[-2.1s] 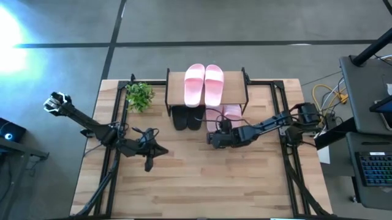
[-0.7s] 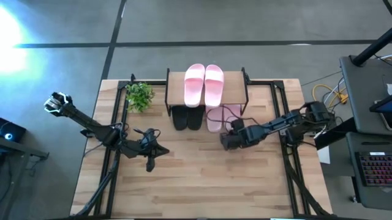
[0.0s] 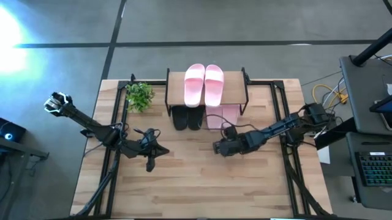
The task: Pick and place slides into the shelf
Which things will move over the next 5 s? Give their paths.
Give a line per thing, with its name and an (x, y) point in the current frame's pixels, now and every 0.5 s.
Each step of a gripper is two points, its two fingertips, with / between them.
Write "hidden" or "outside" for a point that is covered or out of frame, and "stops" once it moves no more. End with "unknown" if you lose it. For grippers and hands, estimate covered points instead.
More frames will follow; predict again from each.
robot's right gripper: (221, 141)/(221, 141) (216, 131)/(216, 131) (208, 132)/(208, 132) (194, 137)/(194, 137) (191, 128)/(191, 128) (182, 132)/(182, 132) (179, 124)/(179, 124) (185, 129)/(185, 129) (211, 136)/(211, 136) (211, 122)/(211, 122) (224, 135)/(224, 135)

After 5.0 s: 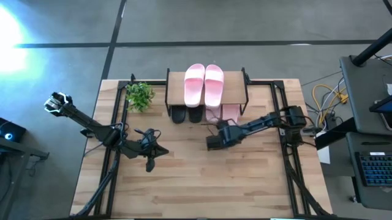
robot's left gripper: (168, 151)/(168, 151) (168, 151)/(168, 151) (168, 152)/(168, 152) (172, 152)/(172, 152) (170, 135)/(170, 135) (162, 118)/(162, 118) (153, 114)/(153, 114) (148, 119)/(148, 119) (153, 127)/(153, 127) (155, 126)/(155, 126) (156, 125)/(156, 125)
robot's right gripper: (224, 135)/(224, 135) (230, 129)/(230, 129) (230, 125)/(230, 125) (213, 154)/(213, 154) (227, 133)/(227, 133) (228, 131)/(228, 131) (245, 127)/(245, 127) (245, 123)/(245, 123) (244, 125)/(244, 125) (248, 136)/(248, 136) (247, 138)/(247, 138)

